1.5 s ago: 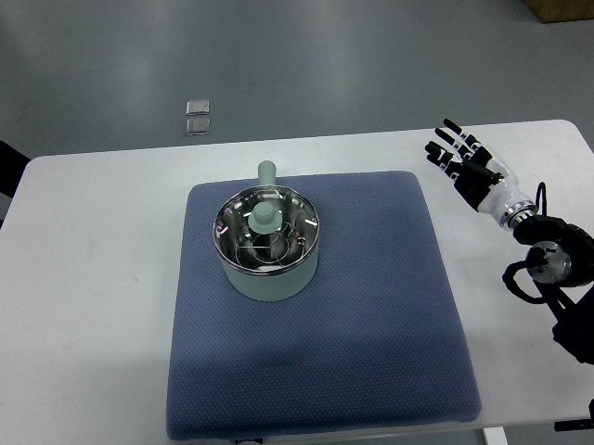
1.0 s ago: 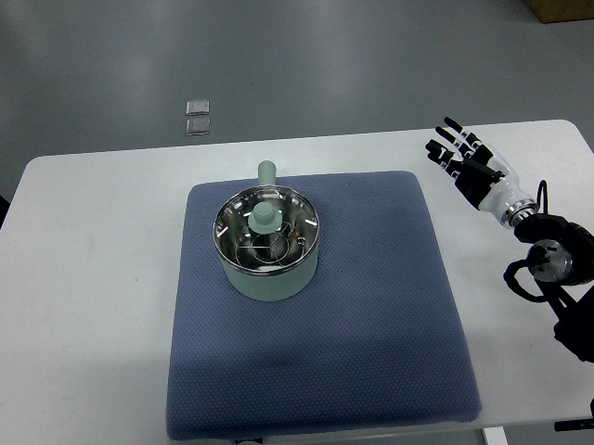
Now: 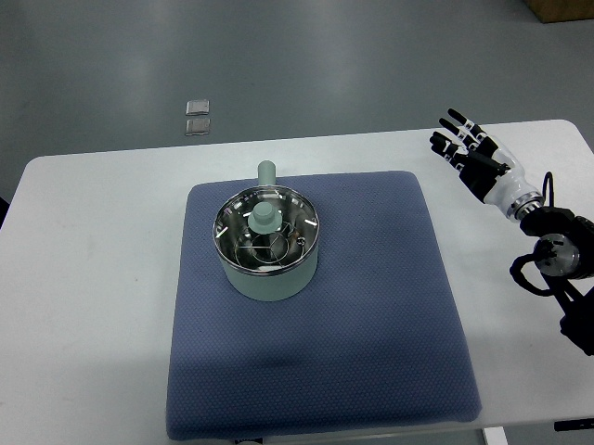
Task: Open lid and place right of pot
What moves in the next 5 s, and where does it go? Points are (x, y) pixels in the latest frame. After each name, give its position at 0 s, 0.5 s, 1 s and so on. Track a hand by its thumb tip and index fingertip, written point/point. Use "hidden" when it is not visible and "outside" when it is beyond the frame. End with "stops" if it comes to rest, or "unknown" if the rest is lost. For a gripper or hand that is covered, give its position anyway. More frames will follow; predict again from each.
white and black robot hand: (432, 139)/(449, 110) (413, 128)/(416, 76) (395, 117)/(382, 42) (363, 138)/(326, 58) (332, 170)/(274, 97) (314, 182)/(251, 116) (293, 194)/(224, 134) (288, 208)/(219, 164) (269, 210)/(222, 192) (281, 216)/(236, 202) (284, 218)/(243, 205)

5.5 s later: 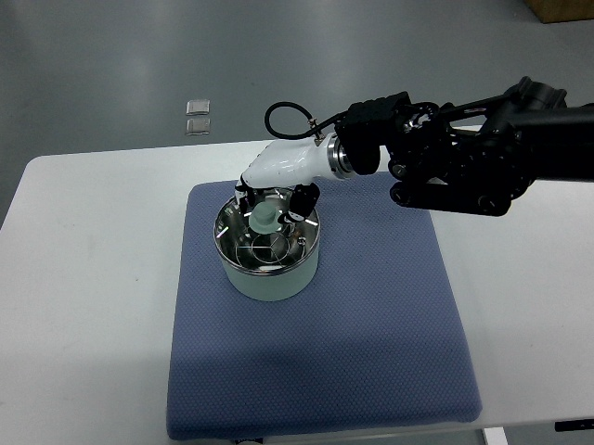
glass lid with green knob: (266, 228) (266, 228) (266, 228) (266, 228) (266, 228) (266, 226) (275, 215) (314, 181) (365, 182) (377, 210) (390, 239)
white and black robot hand: (279, 220)/(242, 212) (277, 217)/(243, 211) (276, 218)/(245, 213) (276, 218)/(247, 214) (274, 219)/(248, 216) (273, 217)/(249, 215) (282, 204)/(257, 201) (323, 170)/(299, 165) (374, 173)/(352, 167) (387, 203)/(365, 195) (400, 232)/(379, 223)

